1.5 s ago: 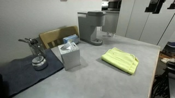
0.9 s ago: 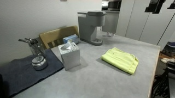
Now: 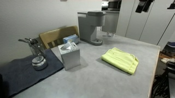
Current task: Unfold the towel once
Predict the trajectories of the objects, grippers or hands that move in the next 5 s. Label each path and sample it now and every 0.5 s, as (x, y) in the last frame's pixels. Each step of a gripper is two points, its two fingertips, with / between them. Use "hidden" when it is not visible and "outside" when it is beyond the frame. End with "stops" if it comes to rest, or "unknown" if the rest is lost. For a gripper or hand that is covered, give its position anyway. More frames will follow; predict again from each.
gripper: (143, 11)/(138, 12) (140, 16)/(135, 18) (138, 21)/(132, 24) (138, 21)/(132, 23) (139, 18)/(133, 21) (139, 19)/(134, 21) (140, 24)/(136, 26) (137, 26)/(135, 28) (137, 29)/(133, 30) (134, 35)/(131, 37) (130, 39)/(127, 42)

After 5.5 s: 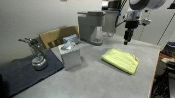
gripper: (128, 42)/(126, 45) (128, 43)/(127, 46) (126, 43)/(125, 46) (126, 44)/(125, 48) (124, 47)/(122, 50) (124, 48)/(120, 50) (124, 48)/(120, 50) (124, 50)/(120, 52) (123, 52)/(120, 53) (122, 52)/(120, 53) (122, 53)/(120, 53)

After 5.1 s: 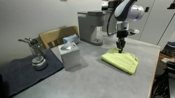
gripper: (121, 53)/(120, 53) (120, 52)/(120, 52) (120, 51)/(120, 51) (119, 49)/(119, 49) (119, 47)/(119, 47) (119, 48)/(119, 48) (118, 49)/(118, 49) (116, 50)/(116, 50) (115, 51)/(115, 51) (114, 52)/(114, 52) (112, 53)/(112, 53)

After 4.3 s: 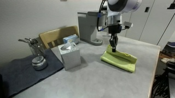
yellow-green towel: (119, 59) (119, 60) (118, 60) (118, 60) (118, 61) (118, 61) (117, 61) (117, 62) (116, 62) (116, 63) (115, 64)
gripper: (114, 52)/(114, 52) (113, 53)/(113, 53) (112, 54)/(112, 54) (110, 55)/(110, 55) (109, 57)/(109, 57) (108, 58)/(108, 58) (106, 58)/(106, 58) (104, 59)/(104, 59) (103, 59)/(103, 59) (101, 59)/(101, 60) (99, 60)/(99, 60)

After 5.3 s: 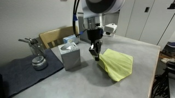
yellow-green towel: (114, 64) (114, 66) (113, 67) (113, 67) (113, 67) (111, 71) (110, 74) stops
gripper: (97, 60)/(97, 60) (97, 63)/(97, 63) (99, 66)/(99, 66) (100, 65)/(100, 65) (101, 65)/(101, 66) (103, 65)/(103, 65) (103, 63)/(103, 66) (103, 60)/(102, 65) (104, 56)/(102, 61) (111, 50)/(107, 56) (117, 46)/(112, 51)

